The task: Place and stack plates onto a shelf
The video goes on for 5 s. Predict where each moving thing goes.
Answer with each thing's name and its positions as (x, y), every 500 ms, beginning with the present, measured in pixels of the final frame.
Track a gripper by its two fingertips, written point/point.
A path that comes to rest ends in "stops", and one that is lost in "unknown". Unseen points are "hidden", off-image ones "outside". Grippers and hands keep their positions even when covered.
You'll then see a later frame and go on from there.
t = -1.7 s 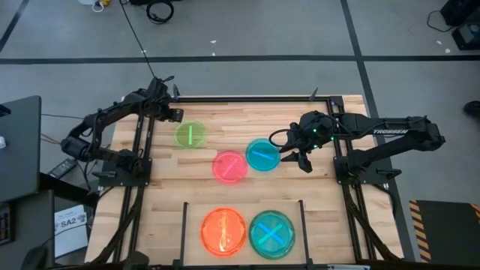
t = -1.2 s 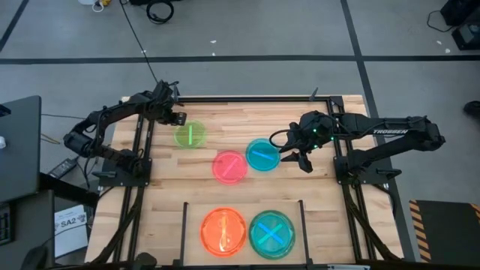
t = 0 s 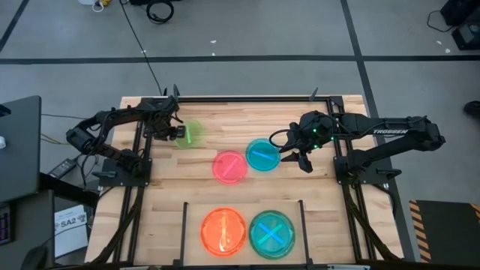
light green translucent plate: (189, 134) (189, 134) (190, 134) (192, 135) (193, 135) (196, 130) (202, 128) (209, 139) (216, 156) (216, 172) (215, 187)
robot's left gripper: (168, 140)/(173, 140) (170, 140)/(176, 140) (173, 139)/(176, 139) (176, 136)/(176, 136) (177, 133)/(177, 133) (179, 127)/(179, 127) (184, 125)/(184, 125) (194, 135)/(194, 135) (202, 155)/(202, 155) (202, 171)/(202, 171) (200, 182)/(200, 182)

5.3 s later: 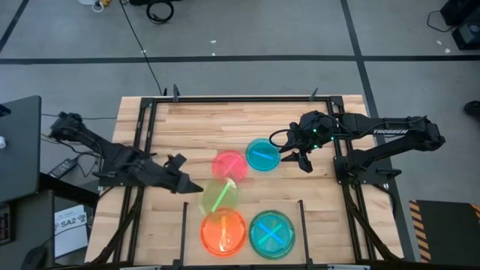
light green translucent plate: (220, 197) (225, 220) (225, 231) stops
robot's left gripper: (203, 190)/(203, 190) (208, 212)/(208, 212) (206, 217)/(206, 217) (205, 217)/(205, 217) (205, 218)/(206, 219) (205, 218)/(207, 219) (203, 217)/(208, 220) (203, 214)/(208, 217) (213, 176)/(216, 180) (217, 144)/(219, 150) (217, 140)/(219, 146)
robot's right gripper: (281, 161)/(279, 153) (281, 161)/(279, 153) (281, 161)/(279, 153) (281, 161)/(279, 153) (281, 161)/(279, 153) (281, 161)/(279, 153) (281, 161)/(279, 153) (281, 161)/(279, 153) (280, 159)/(279, 151) (281, 141)/(284, 135) (281, 135)/(285, 131)

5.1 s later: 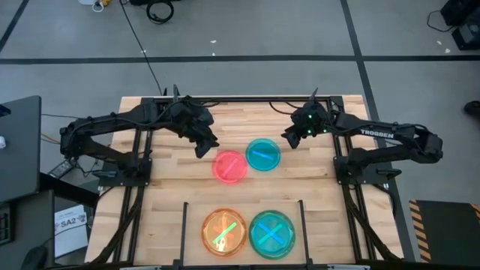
blue translucent plate: (263, 154) (263, 154) (263, 154) (263, 154) (263, 154) (263, 155) (265, 157) (265, 146) (267, 157) (269, 168) (272, 181)
robot's left gripper: (217, 140)/(219, 146) (217, 140)/(219, 146) (217, 140)/(219, 146) (217, 140)/(219, 146) (217, 140)/(219, 146) (216, 141)/(218, 147) (217, 150)/(218, 155) (217, 147)/(219, 151) stops
robot's right gripper: (281, 135)/(285, 131) (283, 141)/(286, 137) (280, 147)/(284, 143) (275, 149)/(279, 146) (273, 149)/(276, 147) (275, 148)/(276, 148) (276, 146)/(276, 146) (277, 135)/(277, 135) (278, 122)/(278, 122) (275, 130)/(275, 130) (275, 162)/(275, 162)

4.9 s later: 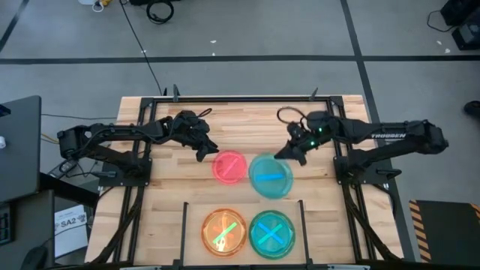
blue translucent plate: (271, 176) (276, 200) (274, 222) (274, 229) (275, 232) stops
robot's right gripper: (274, 156)/(274, 156) (279, 181)/(279, 180) (274, 202)/(274, 202) (274, 207)/(274, 207) (276, 210)/(276, 209) (276, 210)/(276, 209) (276, 211)/(275, 207) (273, 208)/(272, 201) (273, 208)/(271, 200) (280, 197)/(277, 190) (281, 174)/(280, 166)

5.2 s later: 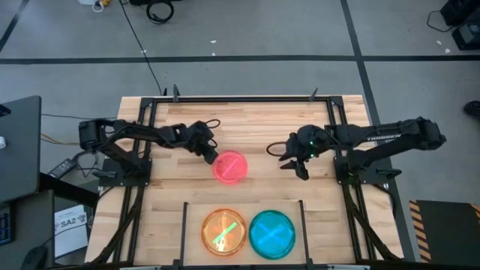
pink translucent plate: (229, 167) (230, 167) (230, 167) (231, 168) (232, 164) (232, 157) (231, 153) (227, 161) (223, 173) (223, 201) (224, 230)
robot's left gripper: (214, 153)/(218, 156) (214, 158)/(217, 161) (214, 161)/(218, 164) (216, 163)/(219, 165) (217, 162)/(217, 162) (217, 157)/(217, 157) (217, 141)/(217, 141) (214, 134)/(214, 134) (213, 161)/(213, 161) (210, 180)/(210, 180) (217, 213)/(217, 214)

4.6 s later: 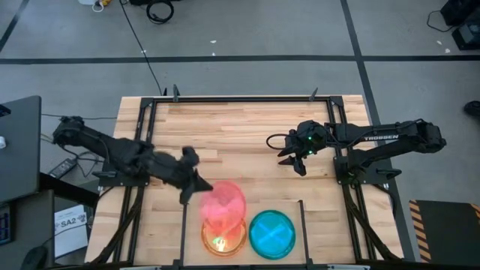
pink translucent plate: (223, 207) (224, 236) (222, 234) (221, 235) (222, 237) (224, 232) stops
robot's left gripper: (212, 187)/(212, 188) (217, 217)/(217, 217) (209, 212)/(210, 212) (211, 215)/(211, 215) (210, 217)/(211, 218) (210, 213)/(213, 218) (218, 202)/(220, 209) (244, 176)/(245, 185) (224, 145)/(224, 154) (178, 129)/(178, 139) (178, 142)/(179, 151)

